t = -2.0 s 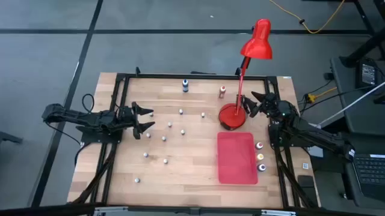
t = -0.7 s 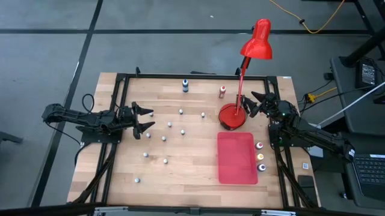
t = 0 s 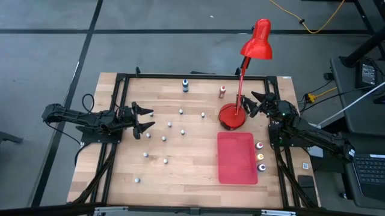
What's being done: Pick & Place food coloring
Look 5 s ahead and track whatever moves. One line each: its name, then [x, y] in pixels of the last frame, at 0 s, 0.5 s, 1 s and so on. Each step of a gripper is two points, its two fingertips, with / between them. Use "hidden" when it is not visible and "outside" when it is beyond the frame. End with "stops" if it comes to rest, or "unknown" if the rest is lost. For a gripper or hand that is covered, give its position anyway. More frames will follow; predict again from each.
robot's left gripper: [154, 111]/[155, 122] [154, 111]/[155, 122] [154, 111]/[155, 122] [154, 111]/[155, 122] [154, 111]/[155, 122] [154, 111]/[155, 122] [154, 111]/[155, 122] [154, 111]/[155, 122] [154, 111]/[155, 121] [154, 113]/[155, 122] [154, 117]/[151, 130]

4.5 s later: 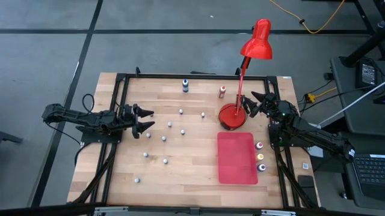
robot's left gripper: [154, 113]/[155, 122] [154, 117]/[151, 130] [149, 101]/[151, 114] [148, 91]/[156, 101] [149, 93]/[158, 101] [144, 97]/[153, 105] [144, 102]/[152, 110] [147, 108]/[154, 117] [149, 110]/[155, 118] [149, 112]/[153, 116] [151, 113]/[153, 115]

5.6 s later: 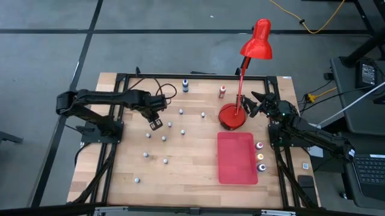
robot's left gripper: [155, 116]/[156, 118] [161, 127]/[162, 129] [184, 131]/[185, 133] [210, 131]/[211, 133] [221, 132]/[222, 134] [224, 137]/[225, 139] [223, 140]/[224, 142] [222, 141]/[223, 142] [219, 140]/[219, 142] stops

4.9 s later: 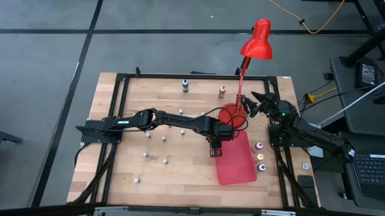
robot's left gripper: [218, 140]/[218, 144] [217, 138]/[218, 143] [220, 132]/[222, 139] [208, 111]/[212, 117] [202, 105]/[206, 113] [202, 110]/[206, 118] [202, 111]/[205, 118] [203, 113]/[204, 115] [205, 115]/[206, 117] [209, 130]/[209, 132] [214, 142]/[215, 144]

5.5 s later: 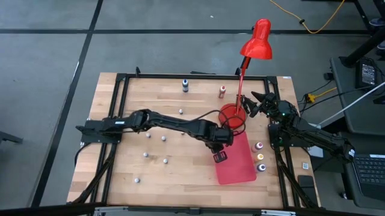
robot's left gripper: [219, 146]/[220, 148] [218, 148]/[218, 150] [217, 150]/[218, 153] [218, 149]/[219, 153] [219, 145]/[221, 150] [209, 134]/[210, 139] [199, 124]/[200, 133] [198, 120]/[198, 130] [201, 111]/[201, 122] [192, 99]/[193, 110] [180, 103]/[182, 112]

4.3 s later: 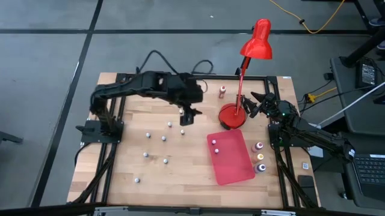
robot's left gripper: [200, 102]/[201, 113] [185, 102]/[186, 111] [173, 106]/[175, 115] [165, 111]/[167, 119] [163, 115]/[163, 124] [165, 119]/[165, 127] [167, 120]/[167, 127] [168, 121]/[167, 128] [170, 123]/[169, 130] stops

